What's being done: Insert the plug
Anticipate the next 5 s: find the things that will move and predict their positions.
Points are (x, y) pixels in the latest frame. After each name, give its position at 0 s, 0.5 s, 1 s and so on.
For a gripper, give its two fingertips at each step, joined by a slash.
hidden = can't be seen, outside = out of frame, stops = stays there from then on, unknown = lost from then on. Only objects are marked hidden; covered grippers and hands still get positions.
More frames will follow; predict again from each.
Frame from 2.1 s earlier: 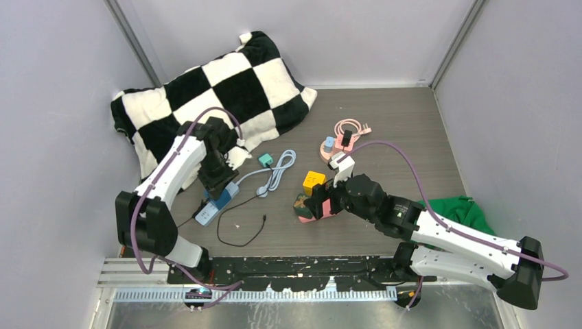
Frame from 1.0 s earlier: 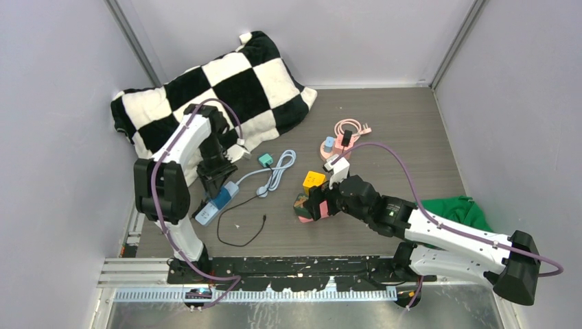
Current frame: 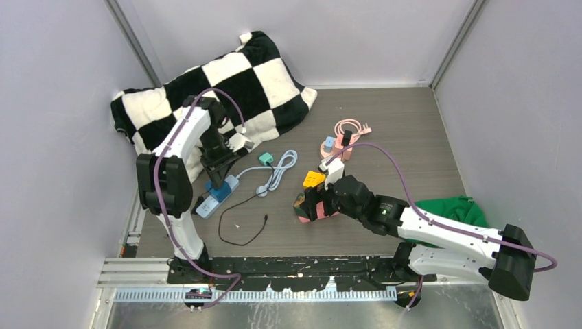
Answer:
robot's left gripper: (216, 181)/(221, 186) (216, 181)/(220, 184) (217, 184)/(221, 187) (219, 185)/(223, 187) (216, 159)/(224, 166) (213, 136)/(232, 150) (209, 157)/(234, 156) (205, 166)/(230, 163) (194, 173)/(220, 164) (202, 178)/(227, 168) (206, 176)/(230, 168)
robot's right gripper: (302, 205)/(323, 191) (301, 202)/(323, 189) (300, 199)/(322, 186) (303, 199)/(325, 186) (305, 199)/(327, 186) (304, 194)/(328, 183) (284, 178)/(307, 171) (275, 157)/(287, 158) (270, 152)/(281, 153) (260, 154)/(276, 153) (261, 160)/(274, 156)

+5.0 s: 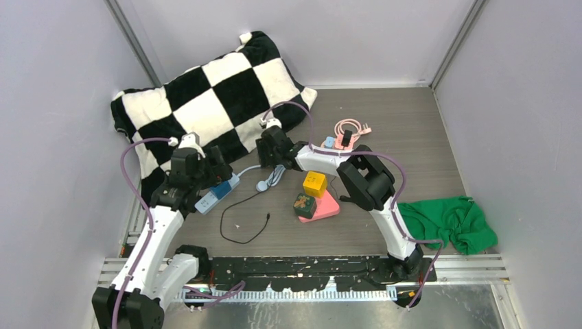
teal plug with black cable: hidden (267, 154) (268, 143) (261, 158) (259, 158) (262, 163) (270, 180) (276, 189) stops
robot's left gripper: (206, 176)/(230, 168) (201, 173)/(227, 165) (221, 166)/(240, 159) (237, 158)/(249, 148) (250, 159)/(257, 152) (257, 161)/(260, 159) (269, 173)/(271, 174) (276, 180)/(278, 183) (278, 183)/(278, 186) (279, 187)/(279, 191) (276, 181)/(278, 192)
robot's right gripper: (262, 160)/(274, 156) (265, 158)/(277, 156) (268, 148)/(279, 150) (255, 161)/(266, 162) (252, 163)/(263, 163) (249, 172)/(268, 167) (286, 168)/(298, 162) (281, 182)/(285, 179) (280, 186)/(283, 184) stops

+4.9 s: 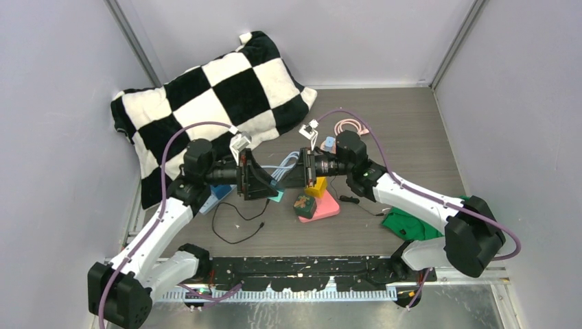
teal plug with black cable: (276, 195) (273, 175) (272, 162) (263, 161) (239, 165) (223, 167) hidden hidden hidden (197, 202) hidden
robot's left gripper: (277, 183)/(278, 192) (270, 169)/(276, 176) (267, 164)/(272, 166) (270, 156)/(271, 156) (253, 155)/(257, 156) (206, 169)/(213, 173) (187, 187)/(192, 192) (201, 198)/(205, 204) (199, 199)/(203, 205) (199, 198)/(202, 203) (201, 194)/(205, 199)
robot's right gripper: (277, 186)/(278, 184) (275, 166)/(276, 166) (279, 157)/(278, 157) (278, 153)/(277, 154) (284, 162)/(285, 163) (295, 174)/(301, 172) (297, 179)/(305, 177) (303, 184)/(312, 180) (311, 185)/(319, 180) (314, 187)/(323, 182) (316, 188)/(326, 183)

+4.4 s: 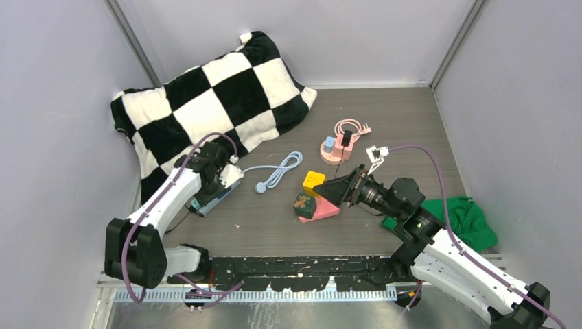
teal plug with black cable: (197, 202) hidden hidden hidden (209, 183) (214, 182) (213, 181) (216, 182) (221, 183) (223, 184) (226, 186)
light blue power strip: (218, 194) (218, 192) (218, 191) (219, 191) (221, 192) (223, 195) (224, 195) (228, 196) (232, 196) stops
blue cube adapter: hidden hidden (222, 185) (222, 185) (227, 188) (232, 194) (235, 196) (238, 196) (243, 195) stops
black power adapter: hidden hidden (216, 177) (219, 178) (230, 188) (244, 201) (248, 205) (252, 206) (255, 204) hidden hidden
robot's left gripper: (199, 198)/(202, 203) (201, 194)/(205, 199) (205, 183)/(210, 186) (183, 177)/(190, 178) (203, 179)/(209, 179) (217, 177)/(223, 177) (207, 176)/(213, 175) (206, 180)/(212, 177) (215, 183)/(220, 181) (227, 167)/(231, 163) (235, 156)/(237, 151)
robot's right gripper: (314, 187)/(323, 182) (316, 188)/(326, 183) (313, 189)/(326, 186) (310, 188)/(325, 189) (311, 187)/(326, 188) (310, 187)/(328, 188) (260, 182)/(283, 173) (236, 208)/(254, 192) (239, 204)/(250, 190) (260, 194)/(272, 176) (245, 169)/(263, 148)

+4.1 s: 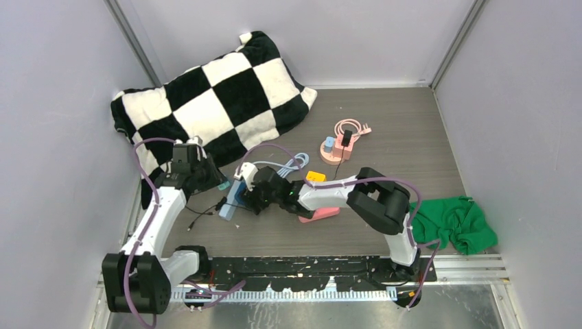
teal plug with black cable: (222, 184) (224, 185) (226, 186) (228, 187) (230, 188) (232, 190) (235, 191) (237, 192) (239, 193) (241, 194) (243, 196)
light blue power strip: (234, 196) (235, 195) (236, 195) (237, 194) (238, 193) (239, 192) (240, 191) (240, 190) stops
blue cube adapter: (244, 195) (245, 194) (246, 193) (247, 192) (248, 191) (249, 190) (250, 189) (251, 189) stops
robot's left gripper: (218, 182)/(224, 179) (228, 163)/(232, 159) (238, 157)/(240, 152) (241, 160)/(243, 155) (241, 160)/(243, 156) (244, 167)/(252, 163) (273, 174)/(280, 176) (283, 181)/(288, 183) (288, 189)/(291, 189) (290, 189)/(292, 189) (283, 158)/(286, 159)
robot's right gripper: (248, 202)/(258, 188) (257, 188)/(271, 168) (243, 171)/(260, 150) (239, 172)/(251, 157) (240, 168)/(249, 157) (261, 181)/(267, 167) (288, 198)/(289, 183) (295, 209)/(293, 193) (292, 208)/(291, 192) (289, 210)/(291, 181) (292, 179)/(304, 162)

